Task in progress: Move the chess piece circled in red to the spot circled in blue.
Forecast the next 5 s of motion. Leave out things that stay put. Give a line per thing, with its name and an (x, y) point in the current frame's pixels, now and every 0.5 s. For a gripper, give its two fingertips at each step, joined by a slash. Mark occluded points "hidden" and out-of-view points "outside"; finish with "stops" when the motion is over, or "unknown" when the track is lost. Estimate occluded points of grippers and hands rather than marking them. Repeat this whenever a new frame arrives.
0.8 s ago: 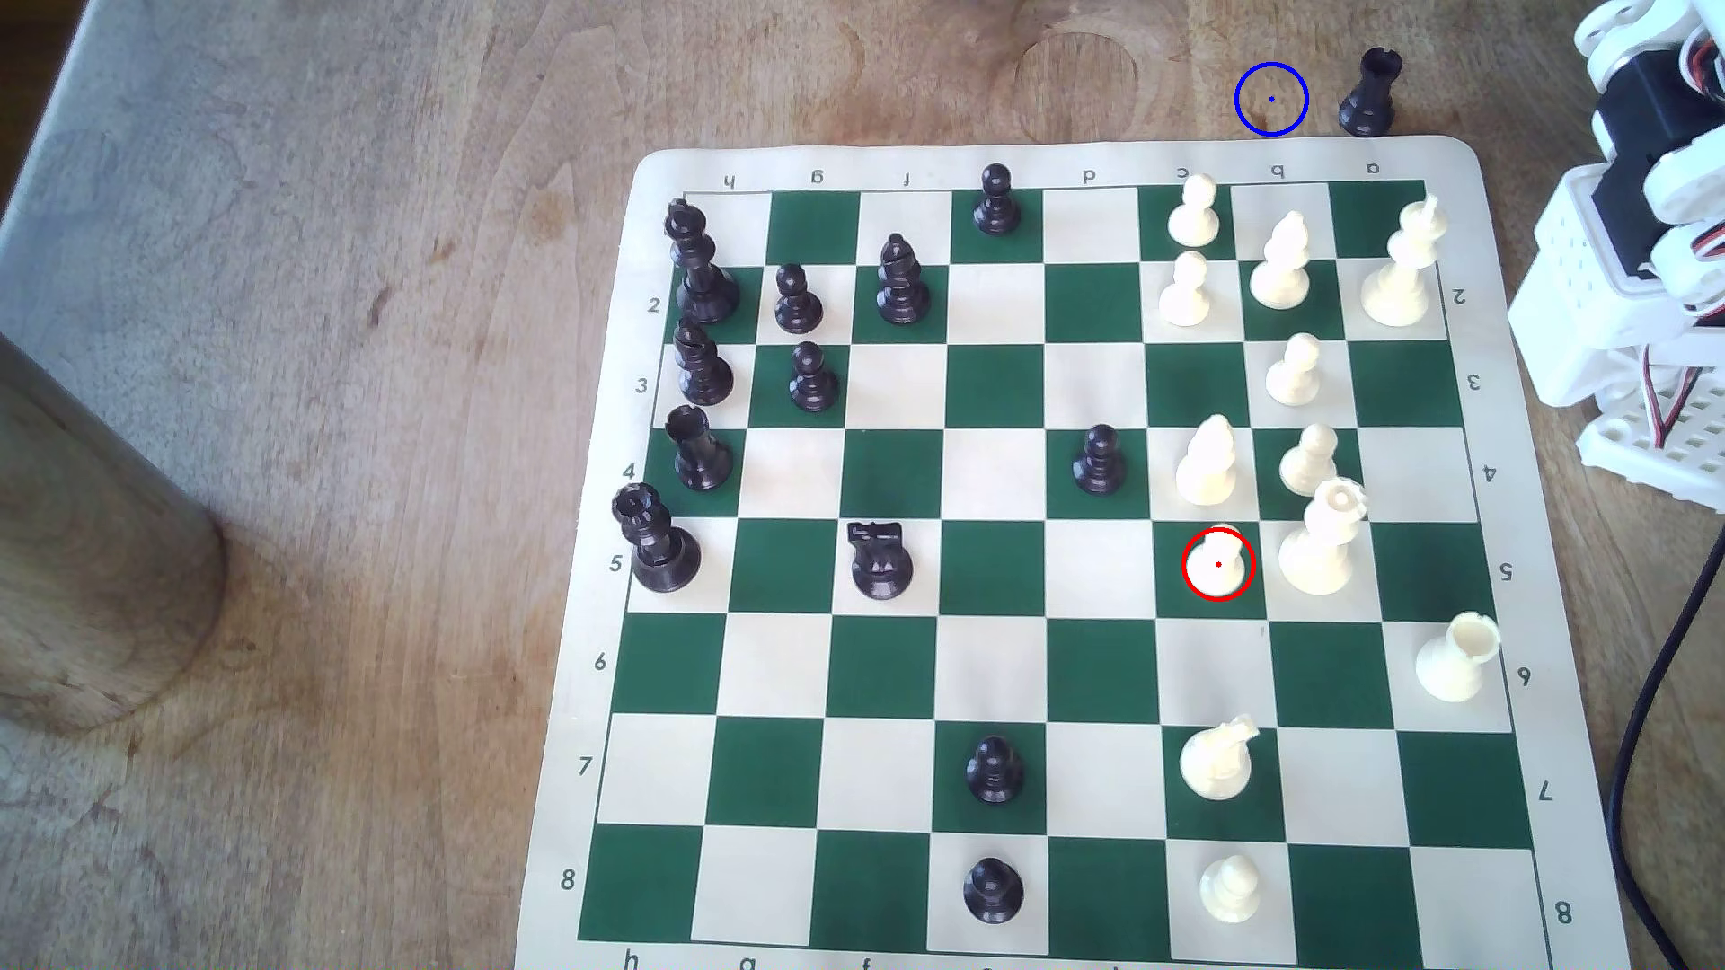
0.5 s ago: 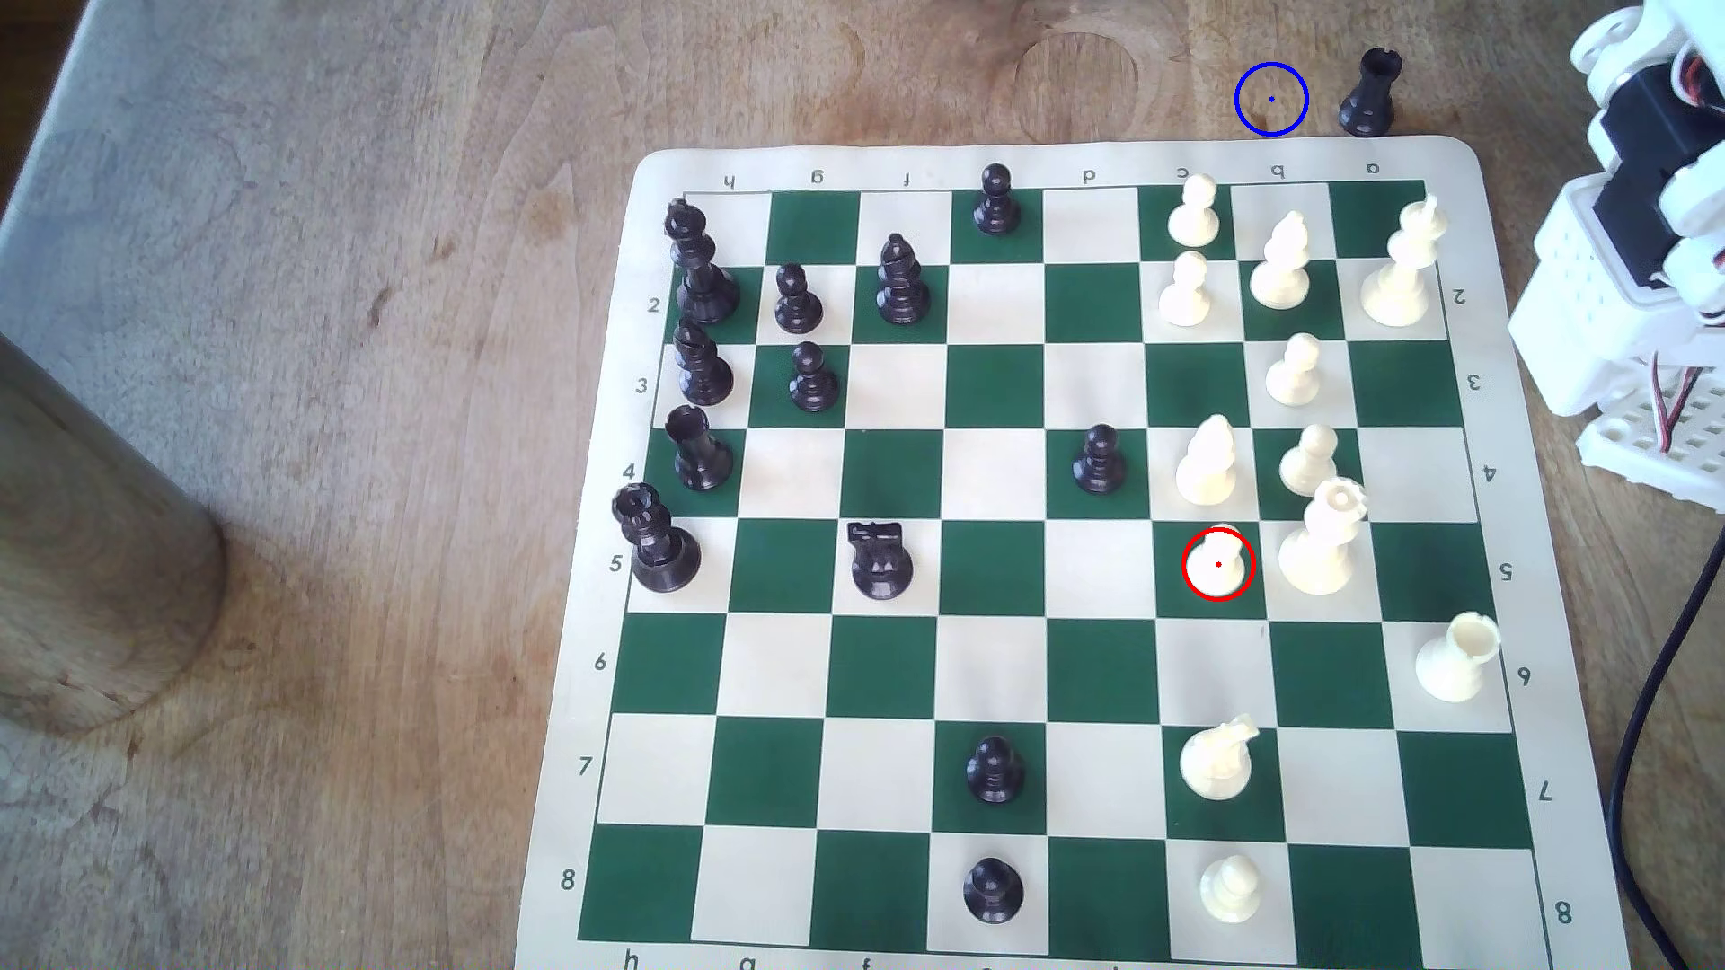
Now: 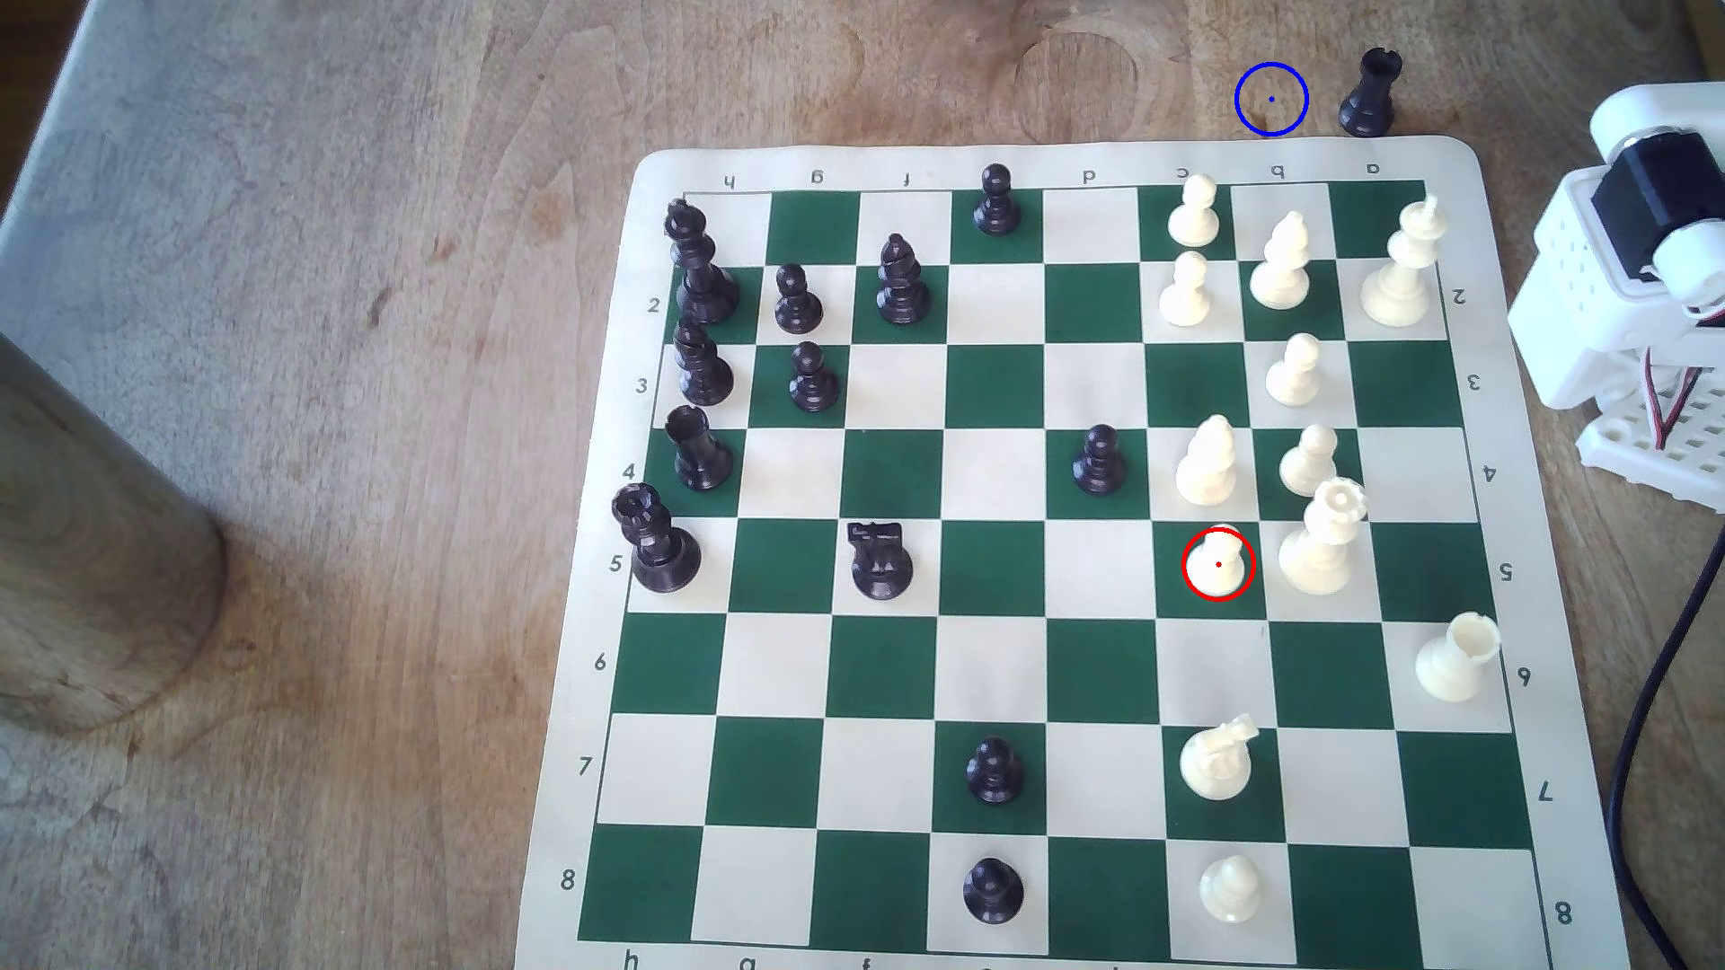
white pawn: (1218, 560) (1218, 560) (1218, 560) (1218, 560) (1218, 560) (1218, 560) (1218, 560) (1218, 560) (1218, 559) (1181, 529) (1127, 327)
gripper: outside (1273, 7)/(1273, 9) (1394, 409)/(1398, 413) (1360, 464)/(1370, 478) (1323, 422)/(1349, 467) (1283, 443)/(1315, 500) (1234, 494)/(1262, 551) (1224, 531)/(1248, 584) (1206, 550)/(1228, 601) (1203, 547)/(1210, 563) (1106, 303)/(1107, 318)

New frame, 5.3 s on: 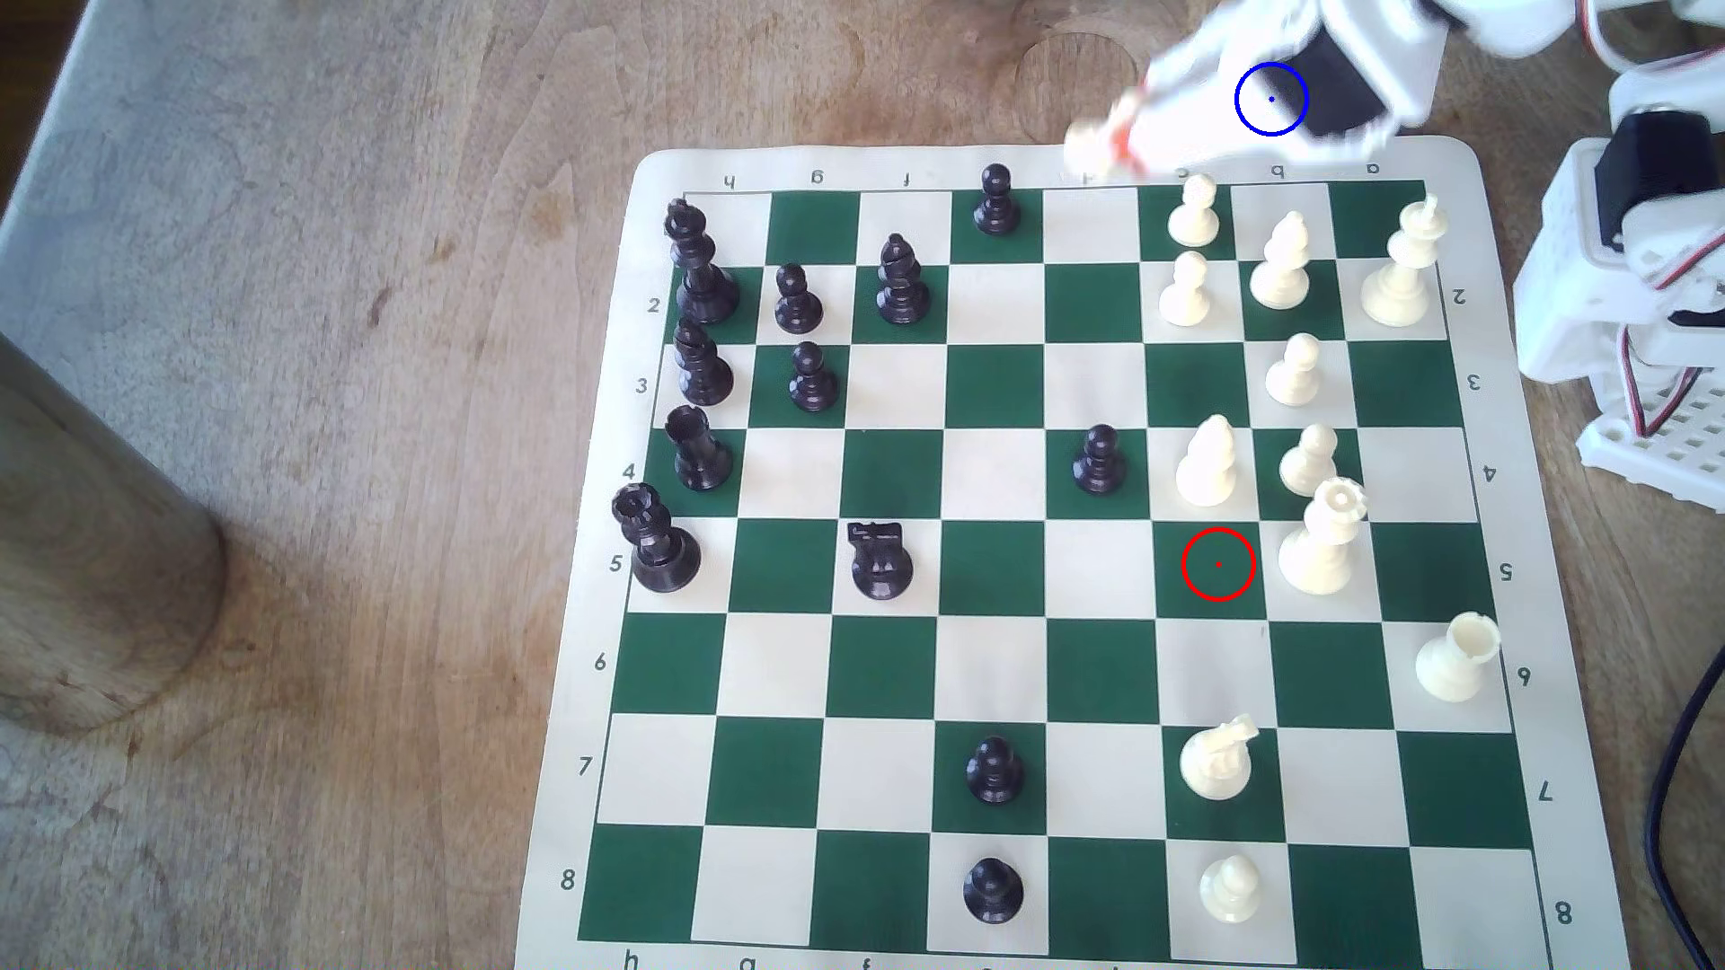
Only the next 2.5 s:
white pawn: (1097, 145) (1154, 128) (1210, 111) (1267, 94) stops
gripper: (1120, 117)/(1116, 130) outside (1256, 30)/(1247, 39) (1268, 79)/(1260, 88) (1270, 79)/(1262, 88) (1277, 89)/(1258, 111)

